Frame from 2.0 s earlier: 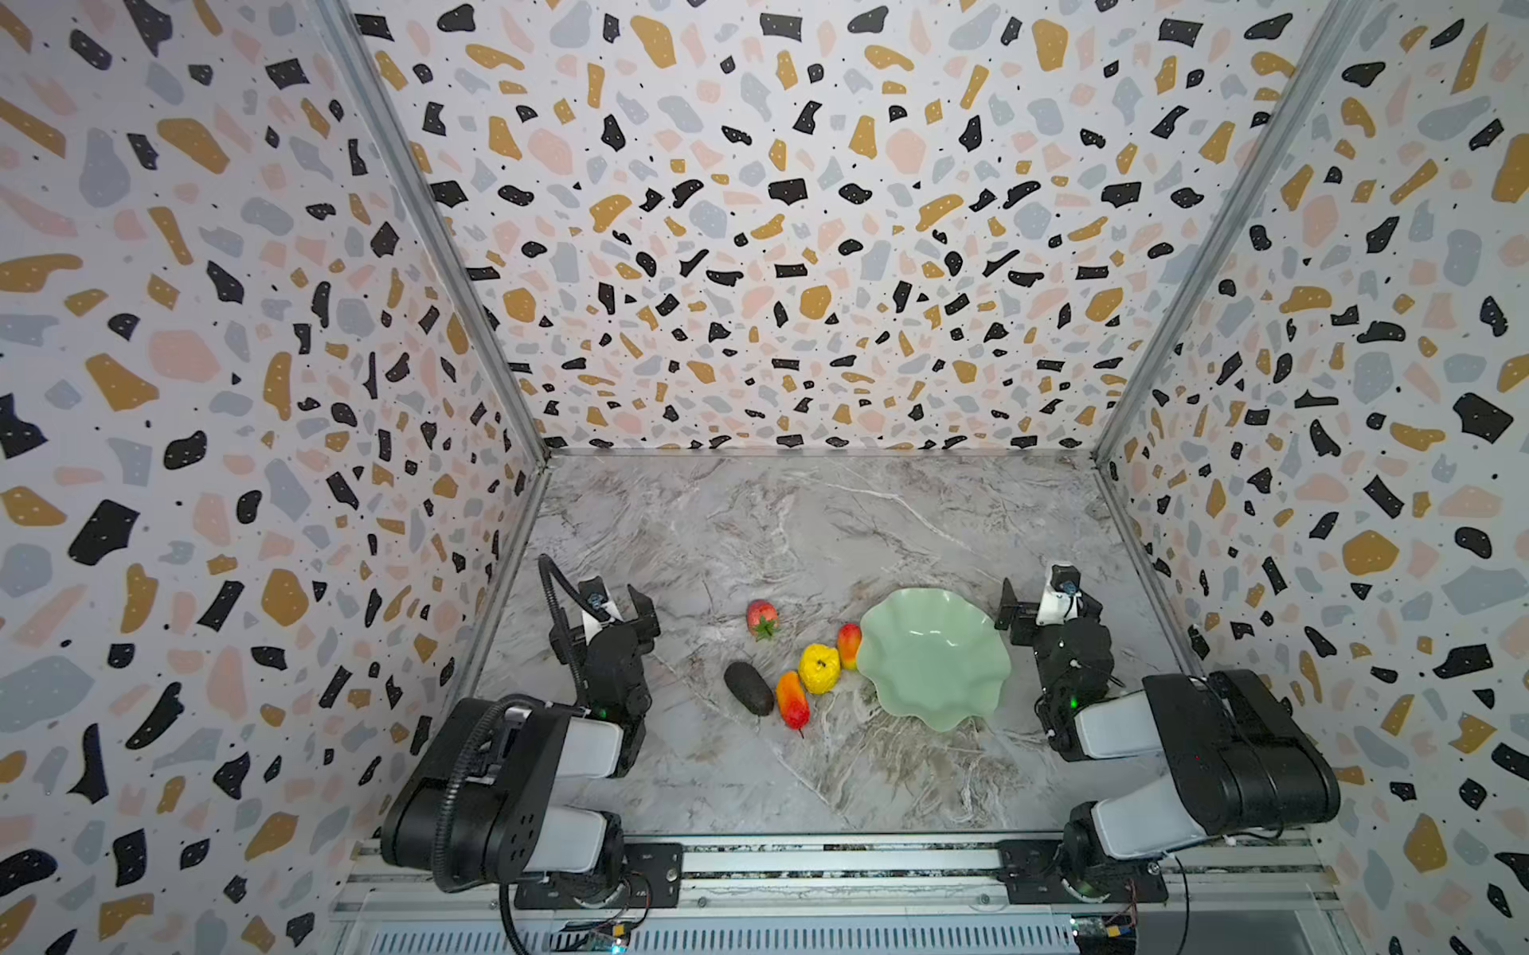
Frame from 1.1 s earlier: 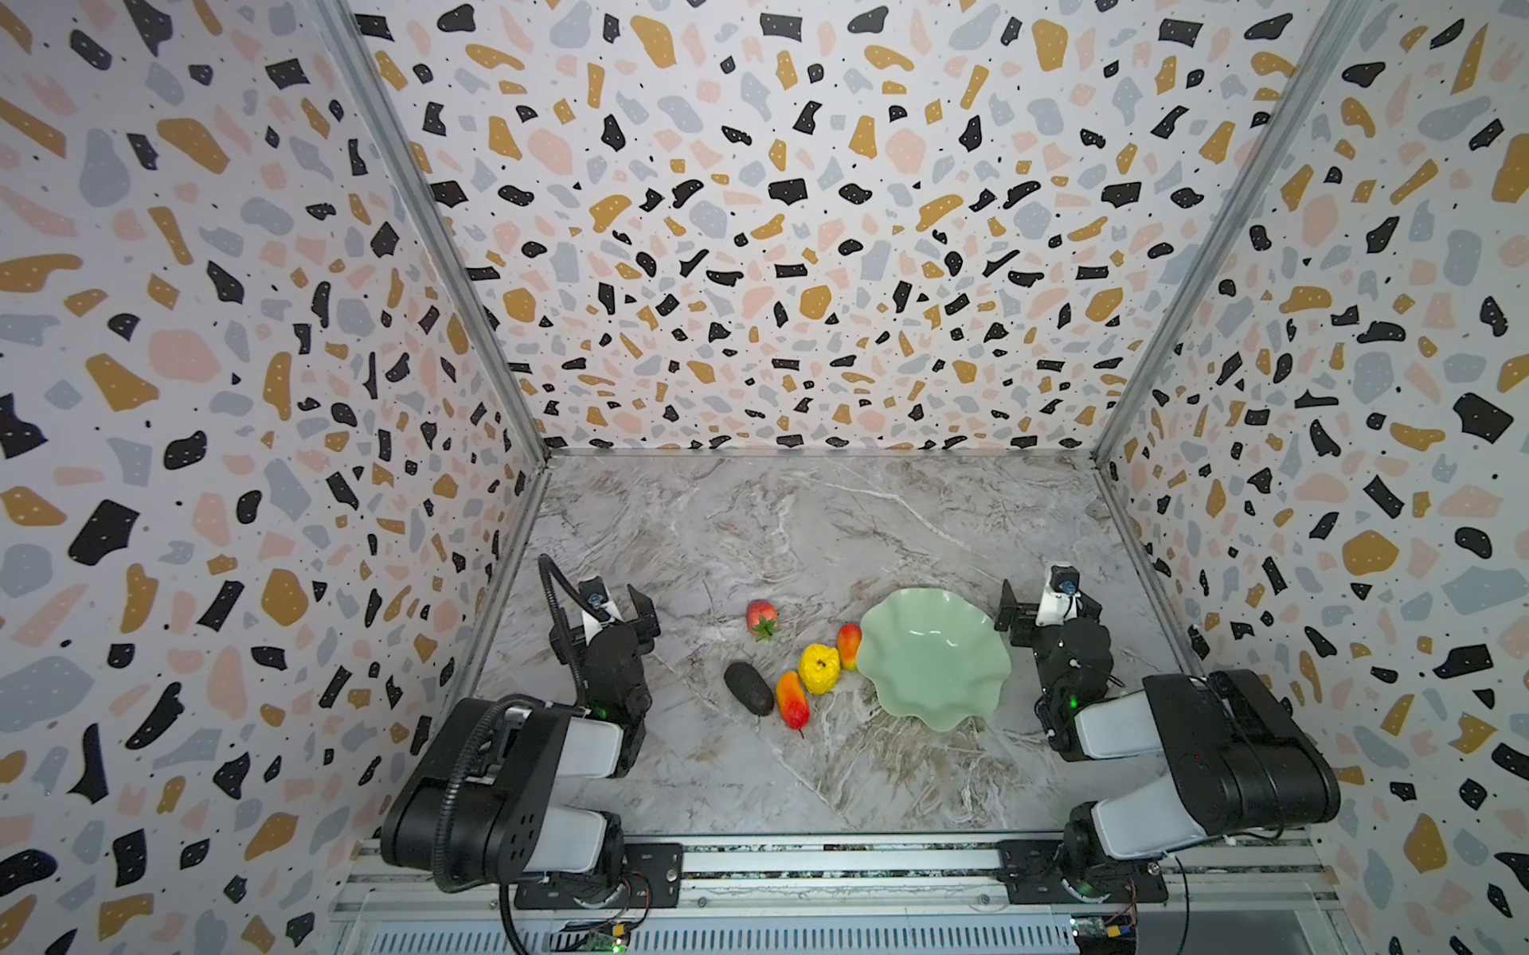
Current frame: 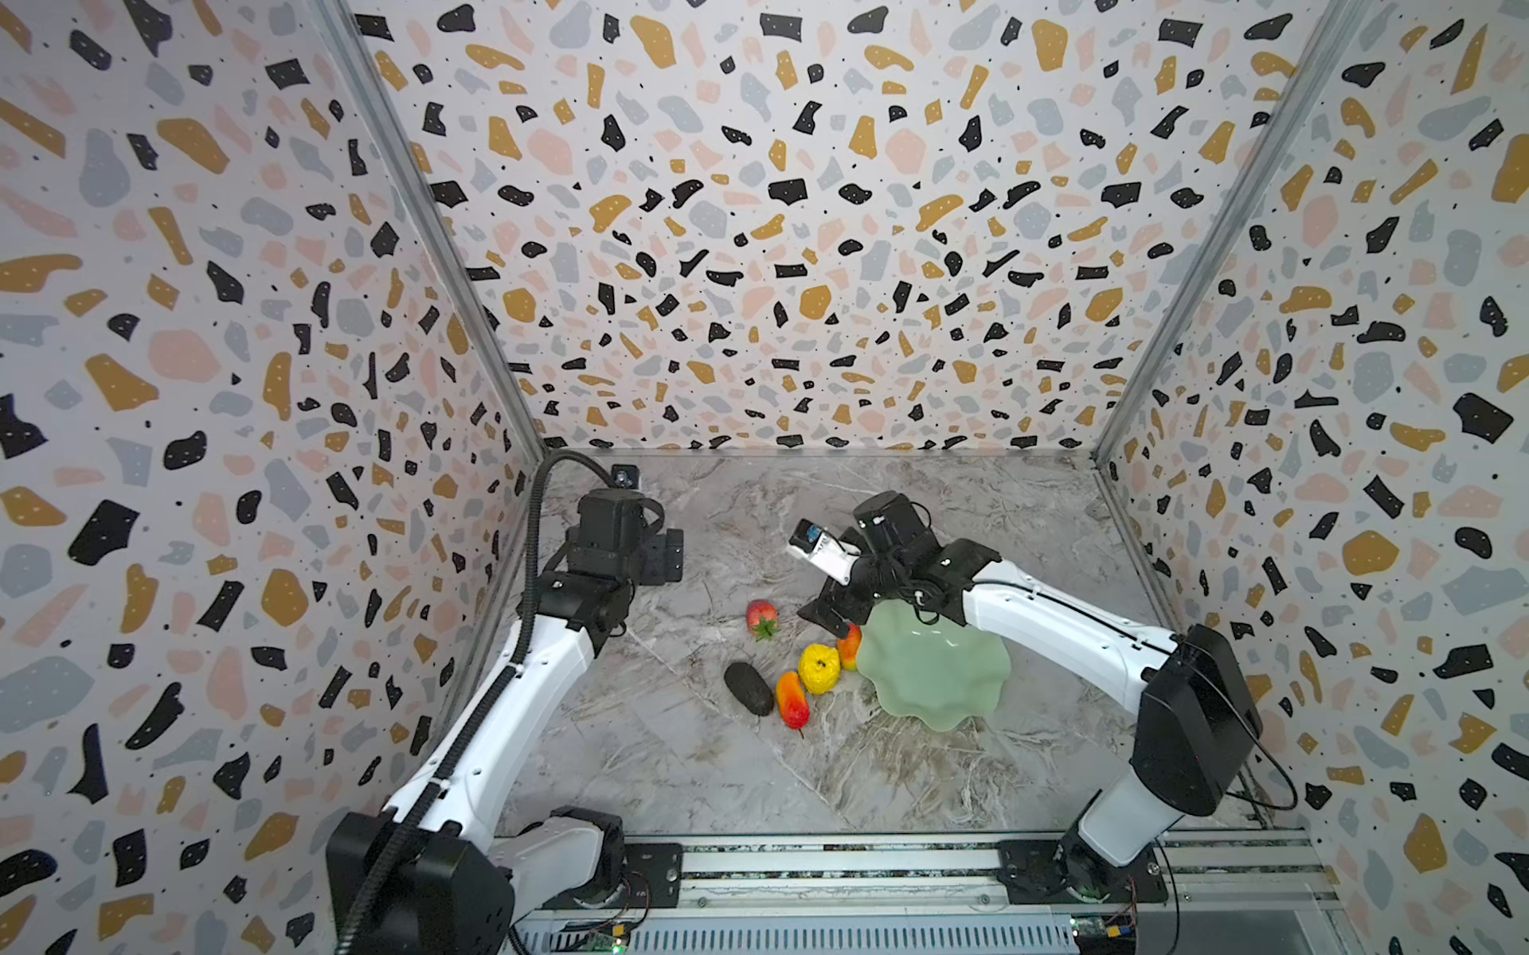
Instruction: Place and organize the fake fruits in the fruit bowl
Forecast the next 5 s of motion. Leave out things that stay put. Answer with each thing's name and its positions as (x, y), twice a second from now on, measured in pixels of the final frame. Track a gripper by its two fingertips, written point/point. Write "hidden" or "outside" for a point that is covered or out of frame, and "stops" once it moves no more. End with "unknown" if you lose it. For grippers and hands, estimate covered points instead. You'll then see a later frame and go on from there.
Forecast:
yellow round fruit: (819, 668) (819, 668) (819, 668) (822, 630) (862, 613) (929, 642) hidden (932, 668) stops
left gripper: (671, 568)/(678, 537) (686, 592)/(693, 556) (690, 597)/(695, 559) (690, 598)/(695, 559) (690, 600)/(694, 560) stops
right gripper: (800, 614)/(841, 635) (807, 673)/(851, 685) (805, 680)/(848, 692) (814, 641)/(847, 651) (852, 621)/(881, 637) (912, 639)/(938, 663) (906, 665)/(930, 691) (831, 594)/(855, 627) (740, 603)/(761, 634) stops

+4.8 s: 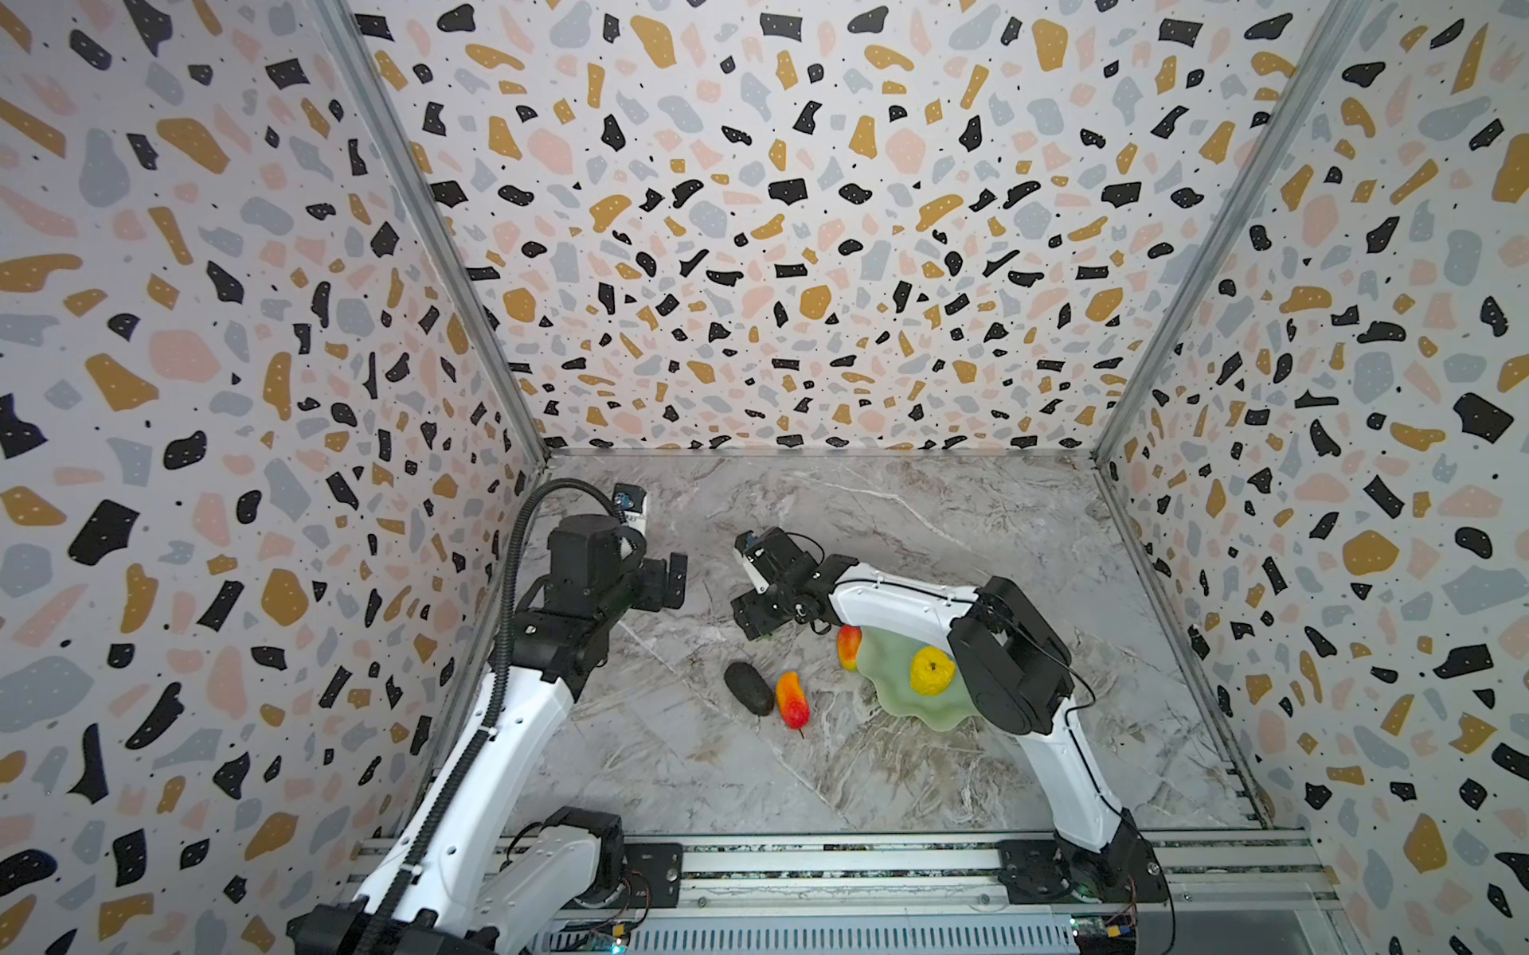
red strawberry: hidden hidden (819, 568) (906, 582) (942, 610) hidden (939, 649) (931, 640) hidden hidden (929, 637)
right gripper: (733, 606)/(753, 637) (739, 608)/(759, 637) (792, 567)/(815, 595) (889, 572)/(911, 604) (926, 596)/(945, 626) (938, 613)/(957, 641) (939, 621)/(960, 651) (868, 592)/(891, 625) (779, 645)/(810, 673) (723, 695)/(757, 717) (730, 659)/(763, 684)

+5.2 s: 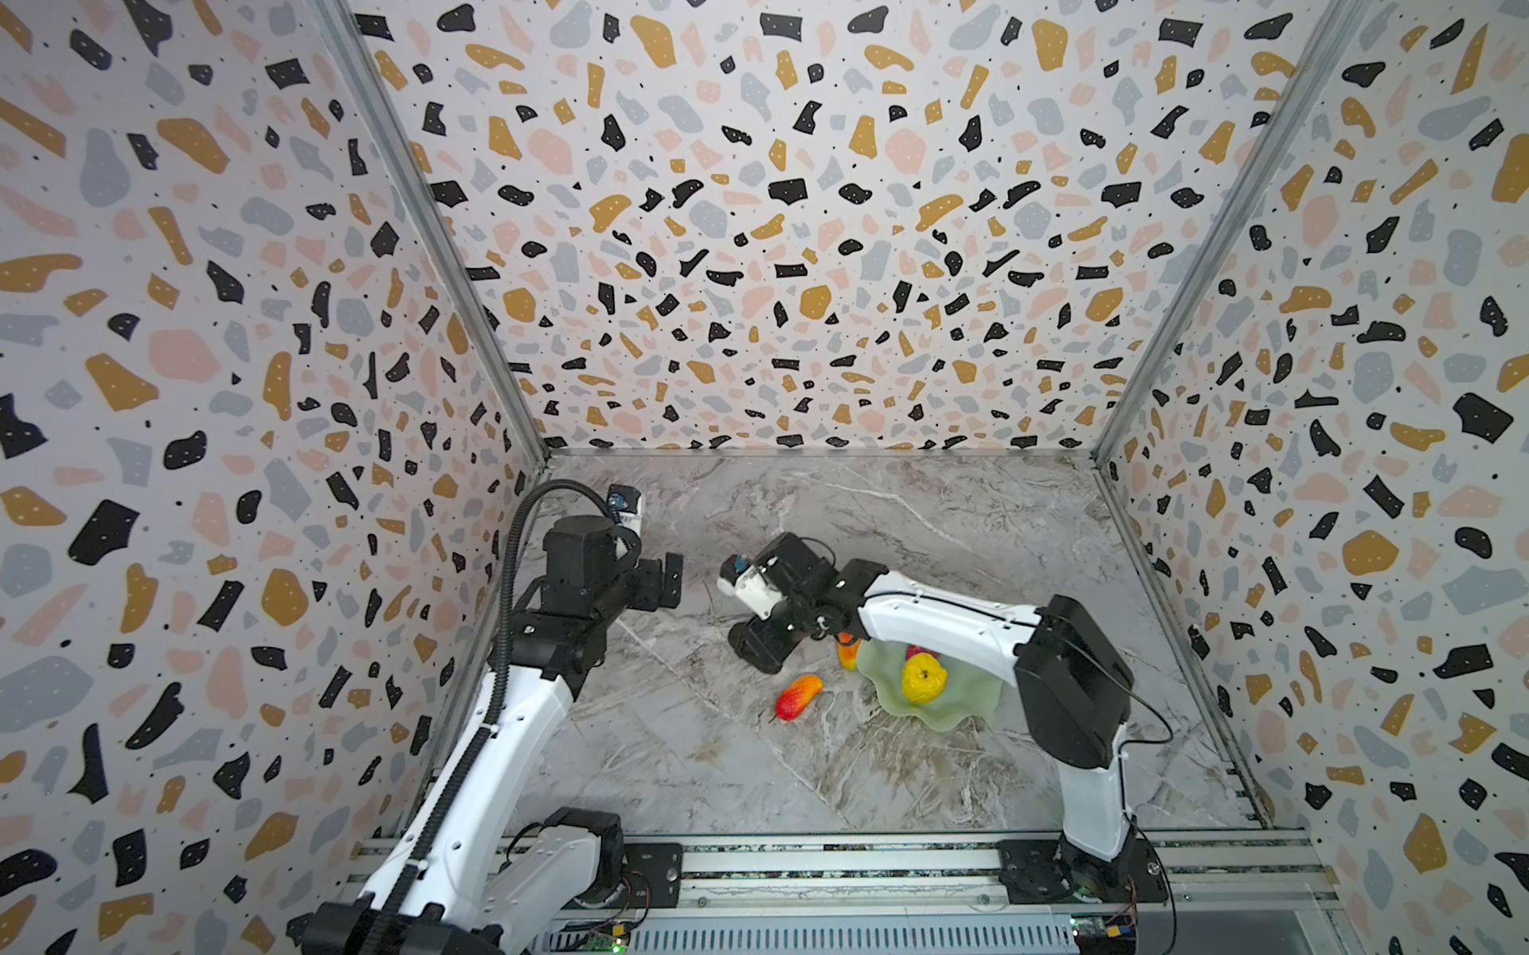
dark avocado: (755, 647) (862, 623) (886, 632) (883, 640) (894, 643) (896, 646) (898, 657) stops
right gripper: (733, 640)/(767, 666) (845, 612)/(876, 644) (871, 620)/(898, 655) (869, 629)/(890, 664) (882, 633)/(901, 669) (881, 636)/(901, 673) (865, 639)/(893, 678) (819, 621)/(843, 654) (776, 700)/(817, 718) (777, 718)/(817, 732) (780, 715)/(819, 727)

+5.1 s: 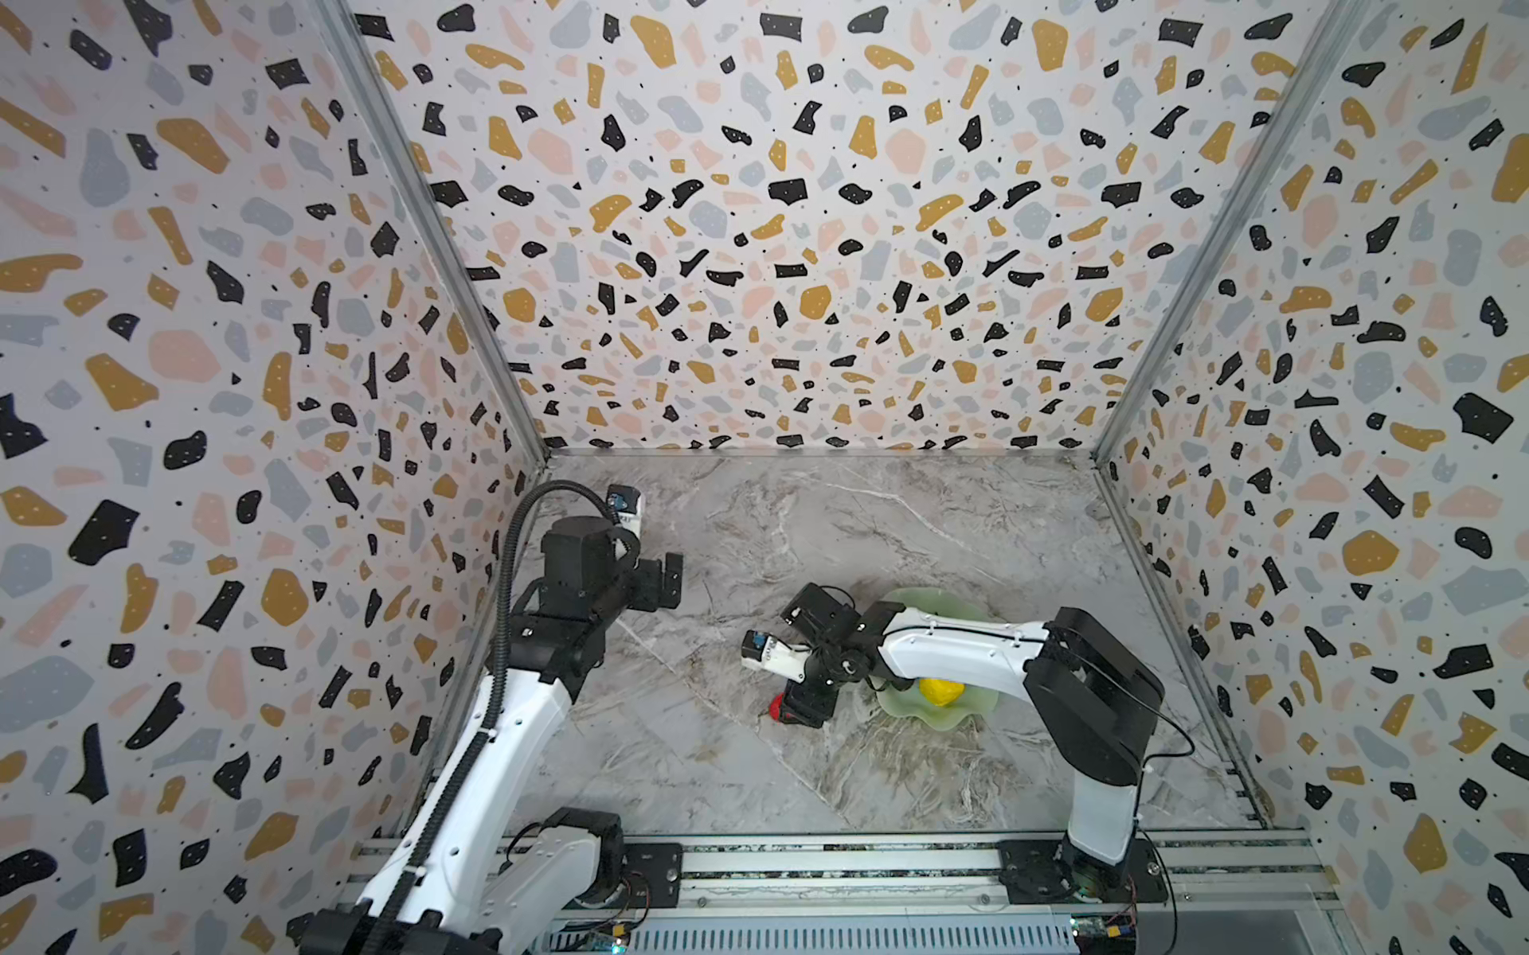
red-orange mango: (793, 697) (793, 697) (813, 662) (887, 587) (960, 639) (968, 651) (963, 654) (963, 654) (971, 660) (981, 667) (984, 668)
right gripper: (781, 714)/(819, 726) (783, 712)/(819, 724) (800, 672)/(836, 689) (870, 586)/(900, 616) (941, 617)/(952, 652) (900, 600)/(913, 636) (820, 574)/(841, 609) (788, 628)/(815, 659) (799, 644)/(829, 674) (808, 646)/(838, 673) (819, 637)/(848, 664)

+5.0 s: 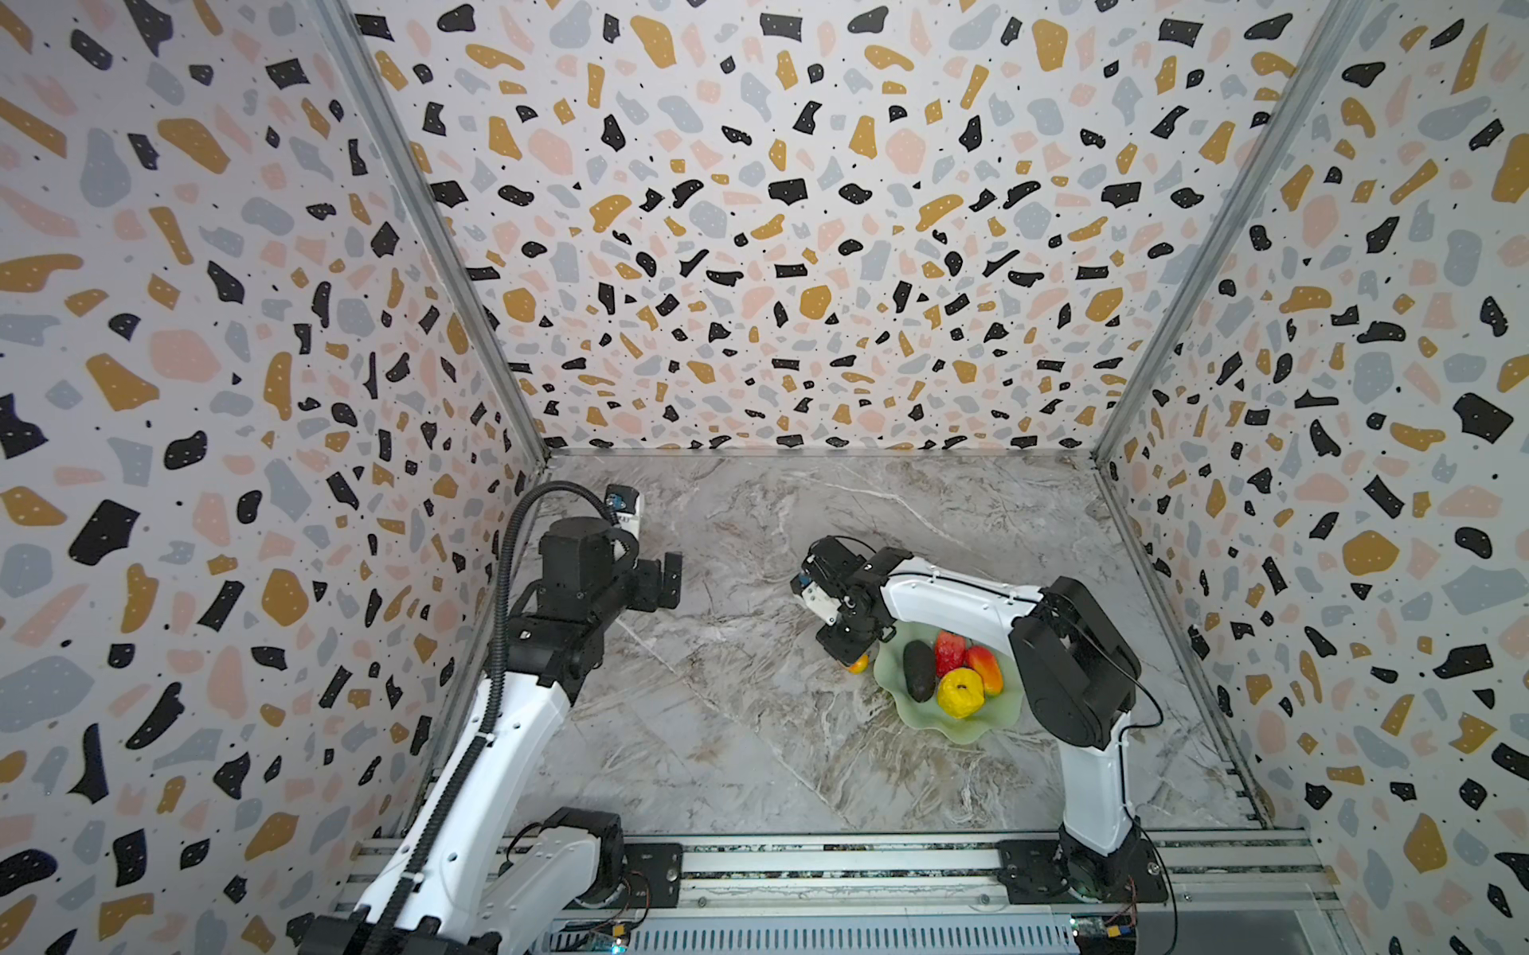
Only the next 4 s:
red-orange mango: (853, 649) (877, 580) (926, 618) (927, 625) stops
left gripper: (674, 599)/(678, 556) (674, 599)/(678, 556) (674, 599)/(678, 556) (674, 599)/(678, 556) (674, 597)/(678, 554) (639, 600)/(662, 563) (543, 620)/(617, 596) (546, 612)/(617, 588) (561, 609)/(631, 590)
right gripper: (819, 637)/(848, 664) (870, 575)/(898, 609) (916, 610)/(935, 642) (913, 616)/(933, 648) (911, 609)/(933, 644) (944, 573)/(983, 609) (1030, 575)/(1106, 595) (1025, 584)/(1096, 599) (1013, 571)/(1082, 583)

